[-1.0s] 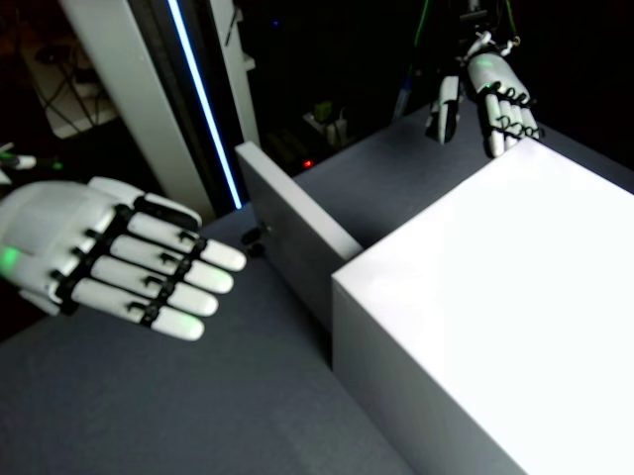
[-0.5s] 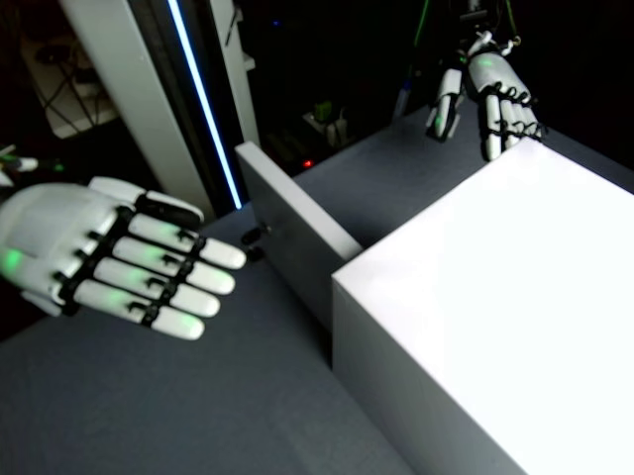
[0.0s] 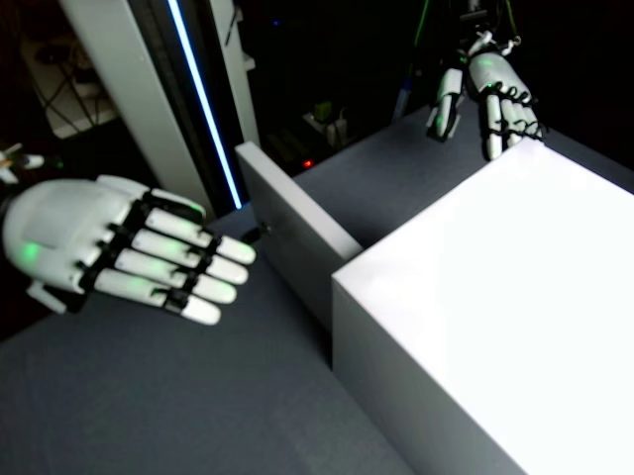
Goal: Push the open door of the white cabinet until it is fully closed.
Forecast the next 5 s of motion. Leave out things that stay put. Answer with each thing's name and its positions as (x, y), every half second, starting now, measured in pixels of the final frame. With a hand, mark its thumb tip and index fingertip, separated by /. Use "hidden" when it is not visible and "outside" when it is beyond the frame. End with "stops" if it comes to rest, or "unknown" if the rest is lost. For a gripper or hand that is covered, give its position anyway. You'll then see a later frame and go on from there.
white cabinet door: (298, 240) (311, 235) (323, 230) (341, 225) (366, 222) (387, 223) hidden hidden hidden hidden hidden
left robot hand: (203, 215)/(253, 256) (218, 199)/(273, 232) (233, 183)/(293, 208) (266, 186)/(316, 195) (302, 182)/(346, 180) (336, 182)/(374, 176) (345, 185)/(405, 186) (347, 196)/(411, 198) (332, 180)/(390, 184) (272, 176)/(335, 182) (221, 210)/(267, 235)
right robot hand: (440, 137)/(494, 158) (441, 135)/(498, 157) (443, 134)/(502, 155) (444, 134)/(503, 154) (447, 134)/(508, 153) (452, 134)/(518, 147) (453, 133)/(521, 145) (452, 133)/(521, 144) (451, 132)/(522, 142) (453, 126)/(528, 133) (456, 125)/(540, 122)

